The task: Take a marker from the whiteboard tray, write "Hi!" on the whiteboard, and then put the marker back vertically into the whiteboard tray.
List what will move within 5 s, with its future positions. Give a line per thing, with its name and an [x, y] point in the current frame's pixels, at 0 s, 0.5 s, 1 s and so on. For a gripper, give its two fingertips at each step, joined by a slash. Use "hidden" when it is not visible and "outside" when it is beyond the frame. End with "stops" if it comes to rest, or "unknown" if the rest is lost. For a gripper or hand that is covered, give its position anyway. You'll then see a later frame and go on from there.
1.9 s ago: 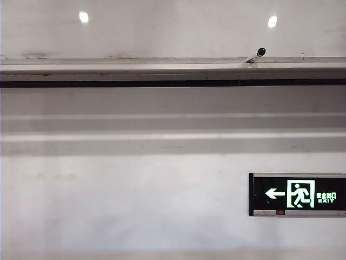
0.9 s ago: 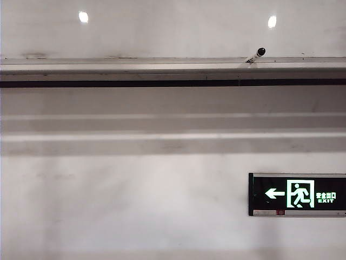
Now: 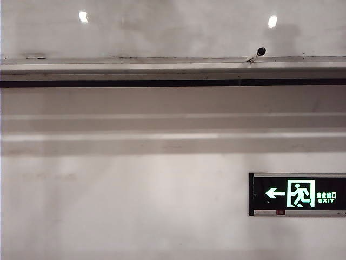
black and white marker: [252, 58] [252, 58] [252, 58] [252, 58] [252, 58] [252, 58] [253, 58] [258, 46] hidden hidden hidden
robot's right gripper: outside outside outside [236, 28]/[262, 33] [240, 49]/[265, 52] [242, 57]/[266, 60] [251, 60]/[255, 61] [255, 46]/[260, 47] outside outside outside

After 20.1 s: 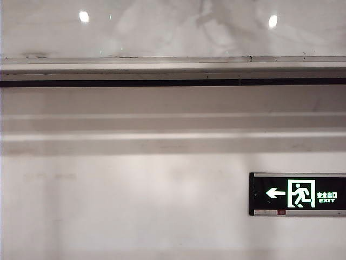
black and white marker: hidden hidden hidden hidden hidden [256, 29] [260, 37] [259, 49] [256, 52] [254, 52] [253, 52]
robot's right gripper: outside outside outside outside outside [251, 27]/[255, 27] [259, 34]/[264, 35] [254, 52]/[259, 52] [253, 53]/[258, 54] [251, 51]/[255, 52] [249, 52]/[253, 52]

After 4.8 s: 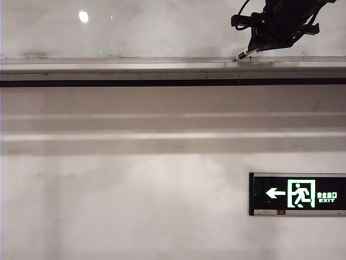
black and white marker: [251, 51] [255, 53] [251, 56] stops
robot's right gripper: [249, 50]/[253, 51] [253, 51]/[257, 51] [250, 58]/[254, 58] [247, 60]/[251, 60] [243, 59]/[252, 61] [241, 50]/[254, 52] outside outside outside outside outside

